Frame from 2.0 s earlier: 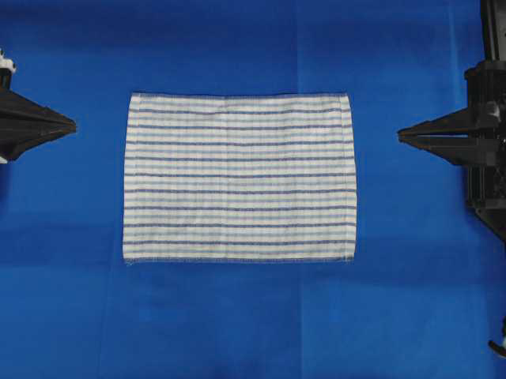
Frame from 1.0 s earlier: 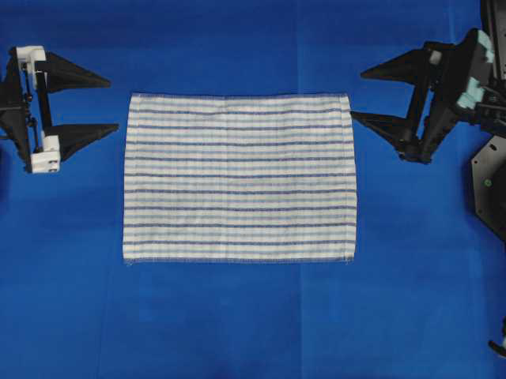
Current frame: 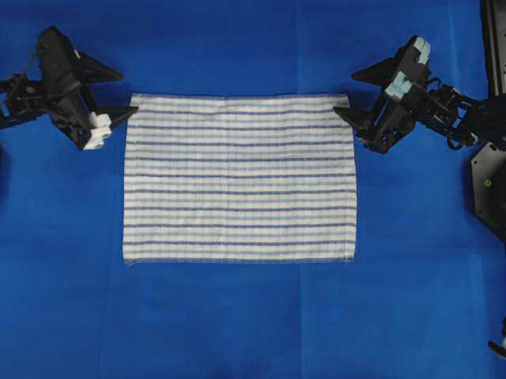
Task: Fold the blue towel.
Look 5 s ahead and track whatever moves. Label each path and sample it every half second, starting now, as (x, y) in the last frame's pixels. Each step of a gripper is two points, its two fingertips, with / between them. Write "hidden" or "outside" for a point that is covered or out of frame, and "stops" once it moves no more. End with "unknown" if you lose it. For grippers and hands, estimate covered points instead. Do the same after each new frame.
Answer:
blue-striped white towel: (240, 178) (240, 171) (240, 170) (240, 166) (240, 174) (239, 193) (238, 209) stops
robot's left gripper: (119, 75)/(137, 112) (131, 90)/(138, 103) (134, 99)/(136, 103) (129, 90)/(130, 95) (133, 110)/(134, 115) (135, 170)/(135, 176) (132, 216)/(131, 221) (142, 233)/(140, 239) (142, 202)/(134, 244) (140, 155)/(142, 193) (141, 160)/(145, 192)
robot's right gripper: (336, 108)/(357, 79) (345, 100)/(347, 96) (344, 102)/(345, 100) (351, 92)/(353, 89) (351, 109)/(352, 107) (349, 166)/(349, 163) (344, 210)/(345, 208) (338, 227)/(339, 224) (341, 238)/(347, 196) (344, 183)/(360, 147) (335, 188)/(350, 154)

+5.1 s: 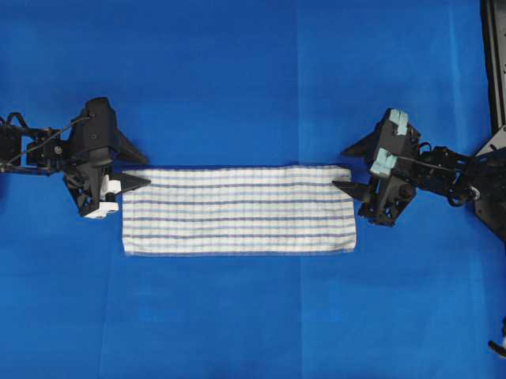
blue-striped white towel: (239, 211) (236, 199) (235, 185) (242, 163) (256, 158) (274, 144) (294, 144) (293, 144) (293, 144) (280, 153) (268, 156)
robot's left gripper: (142, 164)/(144, 186) (137, 175)/(137, 179) (129, 160)/(129, 165) (141, 168)/(140, 173) (208, 214)/(208, 220) (273, 232)/(273, 237) (319, 241)/(320, 246) (308, 229)/(310, 233) (319, 243)/(321, 247) (299, 251)/(300, 255) (263, 246)/(264, 250)
robot's right gripper: (337, 185)/(347, 162) (343, 176)/(343, 174) (348, 168)/(348, 167) (346, 155)/(346, 153) (324, 90)/(324, 88) (296, 49)/(297, 47) (277, 29)/(278, 27) (279, 26)/(280, 25) (274, 25)/(275, 23) (266, 39)/(266, 37) (239, 45)/(240, 43)

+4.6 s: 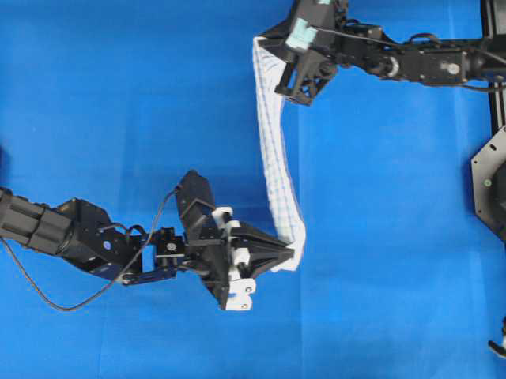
blue-striped white towel: (277, 155) (266, 157) (256, 158) (245, 160) (245, 160) (245, 160) (245, 160) (245, 159) (244, 157) (244, 153) (244, 148)
robot's left gripper: (289, 251)/(291, 255) (258, 246)/(260, 249) (222, 237)/(239, 270) (167, 229)/(177, 264) (183, 111)/(200, 153) (182, 42)/(208, 79) (198, 36)/(225, 68) (200, 44)/(221, 68) (213, 59)/(215, 62) (222, 44)/(225, 48) (220, 26)/(222, 31)
robot's right gripper: (261, 40)/(261, 38) (234, 47)/(235, 44) (213, 66)/(233, 27) (222, 59)/(244, 13) (273, 67)/(297, 19) (272, 66)/(297, 20) (261, 70)/(284, 29) (260, 72)/(279, 39) (268, 60)/(269, 59) (268, 49)/(269, 47) (276, 33)/(277, 31)

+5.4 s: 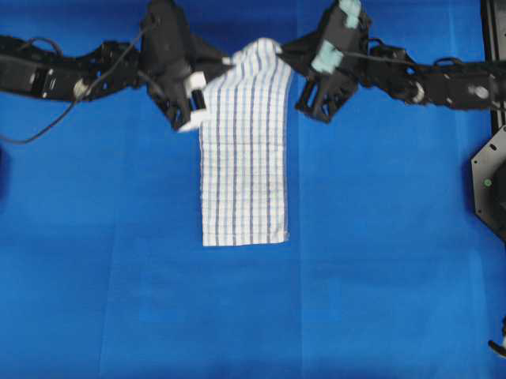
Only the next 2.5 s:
blue-striped white towel: (244, 144) (244, 163) (243, 182) (243, 189) stops
robot's left gripper: (232, 64)/(234, 69) (228, 151)/(228, 157) (225, 194)/(226, 199) (222, 207)/(223, 213) (212, 192)/(213, 245) (163, 177)/(158, 234)
robot's right gripper: (281, 58)/(281, 56) (280, 142)/(280, 140) (276, 188)/(277, 186) (276, 208)/(277, 205) (270, 234)/(284, 187) (317, 207)/(327, 153)

